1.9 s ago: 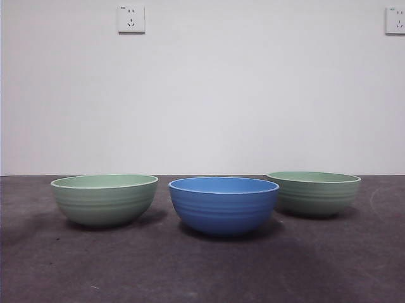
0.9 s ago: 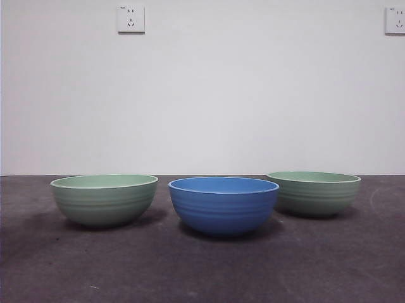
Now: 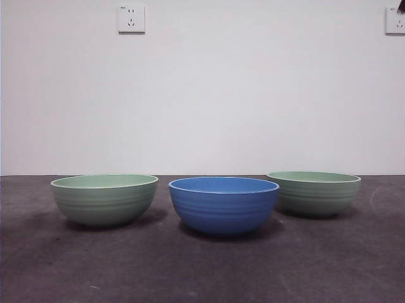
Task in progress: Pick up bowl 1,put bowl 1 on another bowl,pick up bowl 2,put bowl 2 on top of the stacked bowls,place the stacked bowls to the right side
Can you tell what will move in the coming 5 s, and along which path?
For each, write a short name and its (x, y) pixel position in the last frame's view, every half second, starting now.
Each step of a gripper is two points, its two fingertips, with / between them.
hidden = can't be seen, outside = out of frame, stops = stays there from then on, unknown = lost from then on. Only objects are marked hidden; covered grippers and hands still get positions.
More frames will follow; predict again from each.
green bowl: (313, 194) (313, 194) (313, 194) (316, 193) (313, 172) (261, 135) (228, 178) (224, 183) stops
left gripper: outside outside outside outside outside outside outside outside (52, 92)/(4, 121) (88, 156)/(35, 167) (90, 183)/(48, 190)
right gripper: (399, 13)/(404, 38) (359, 93)/(400, 117) (333, 161)/(392, 182) (346, 183)/(370, 193) (351, 173)/(359, 175) (299, 137)/(305, 138) (267, 178)/(273, 178) (273, 123)/(291, 129) (299, 56)/(328, 69) (364, 3)/(390, 20) (403, 6)/(404, 22)

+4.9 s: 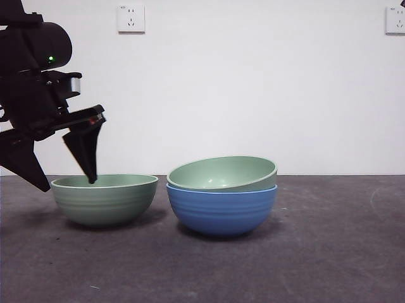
green bowl: (222, 186) (222, 186) (222, 186) (222, 186) (222, 186) (222, 186) (222, 186) (222, 186) (220, 181) (283, 158) (313, 171)
green bowl: (104, 200) (105, 196) (150, 121) (206, 148) (218, 167) (220, 175) (220, 175) (220, 175) (219, 167) (282, 144) (312, 159)
blue bowl: (221, 206) (221, 206) (221, 206) (221, 206) (221, 206) (221, 206) (221, 206) (221, 206) (221, 200) (284, 174) (314, 186)
left gripper: (93, 182)/(47, 190) (72, 186)/(59, 188) (112, 108)/(106, 109) (165, 136)/(159, 137) (184, 141)/(166, 144) (189, 105)/(159, 112) outside outside outside outside outside
right gripper: (403, 6)/(404, 22) (403, 6)/(404, 22) (404, 6)/(404, 22) outside outside (364, 3)/(404, 27) (253, 100)/(318, 129) (247, 169)/(293, 197) (251, 181)/(279, 195) (313, 157)/(334, 166) (342, 170)/(362, 180)

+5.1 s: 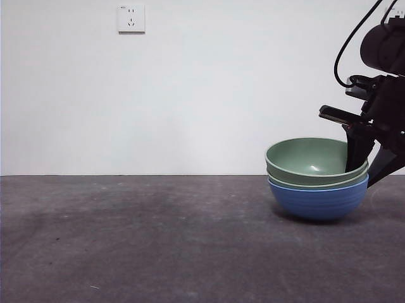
right gripper: (346, 177)/(366, 187) (347, 180)/(374, 197) (367, 120)/(397, 129) (404, 20)/(404, 30) outside outside outside outside outside outside outside

